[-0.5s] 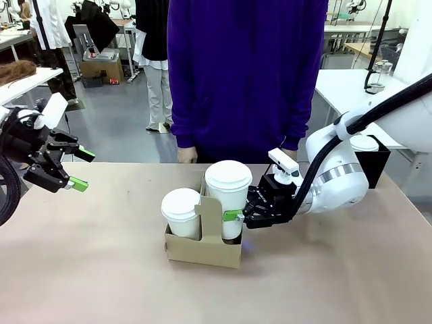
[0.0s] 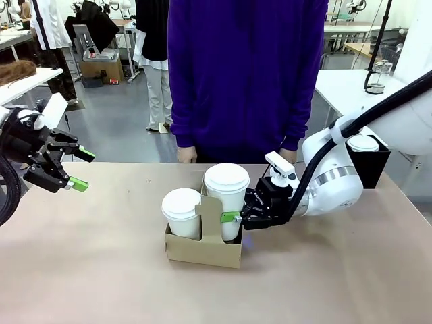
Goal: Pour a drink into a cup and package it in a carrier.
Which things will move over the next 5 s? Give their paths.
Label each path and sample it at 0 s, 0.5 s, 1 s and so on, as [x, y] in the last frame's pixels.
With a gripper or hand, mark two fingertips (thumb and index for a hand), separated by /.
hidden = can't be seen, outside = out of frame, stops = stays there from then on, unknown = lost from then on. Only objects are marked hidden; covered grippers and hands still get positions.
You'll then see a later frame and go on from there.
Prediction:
white lidded paper cup: [227, 201] [227, 212] [228, 222] [229, 222] [229, 222] [229, 222] [229, 222] [229, 222] [229, 222] [232, 220] [251, 186]
white lidded paper cup: [184, 220] [184, 219] [184, 219] [186, 219] [186, 219] [186, 219] [186, 219] [186, 219] [186, 219] [188, 217] [216, 187]
brown cardboard cup carrier: [205, 231] [206, 231] [207, 232] [207, 232] [207, 232] [207, 232] [207, 232] [207, 232] [207, 232] [208, 229] [232, 196]
hand on the left: [194, 164]/[190, 169] [194, 164]/[190, 169] [194, 164]/[190, 169] [194, 164]/[189, 169] [193, 164]/[188, 170] [192, 165]/[187, 170] [192, 165]/[187, 170] [197, 152]/[192, 158] [203, 136]/[199, 143] [211, 161]/[204, 170] [239, 152]/[232, 157]
hand on the right: [280, 165]/[284, 171] [280, 164]/[284, 169] [279, 163]/[283, 168] [279, 163]/[283, 168] [278, 164]/[282, 169] [277, 164]/[281, 169] [277, 164]/[281, 169] [277, 163]/[281, 169] [277, 163]/[281, 168] [274, 153]/[277, 159] [268, 140]/[271, 146]
robot's right gripper: [209, 195]/[221, 215] [213, 212]/[224, 231] [214, 210]/[228, 232] [220, 205]/[234, 227] [242, 197]/[255, 217] [311, 181]/[316, 195] [350, 186]/[351, 194] stops

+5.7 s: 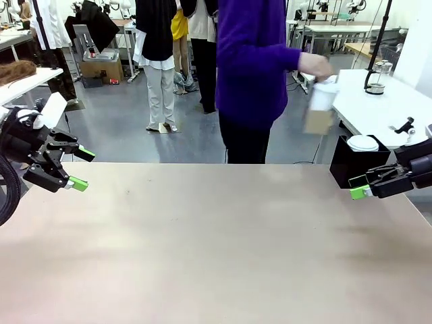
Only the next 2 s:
white lidded paper cup: hidden [363, 86] [381, 82] stops
white lidded paper cup: [322, 104] [386, 85] hidden hidden hidden
brown cardboard cup carrier: [320, 110] [375, 90] [388, 85] stops
hand on the left: [331, 73]/[326, 79] [389, 65]/[386, 68] [412, 59]/[414, 63] [404, 59]/[406, 64] [284, 134]/[288, 140]

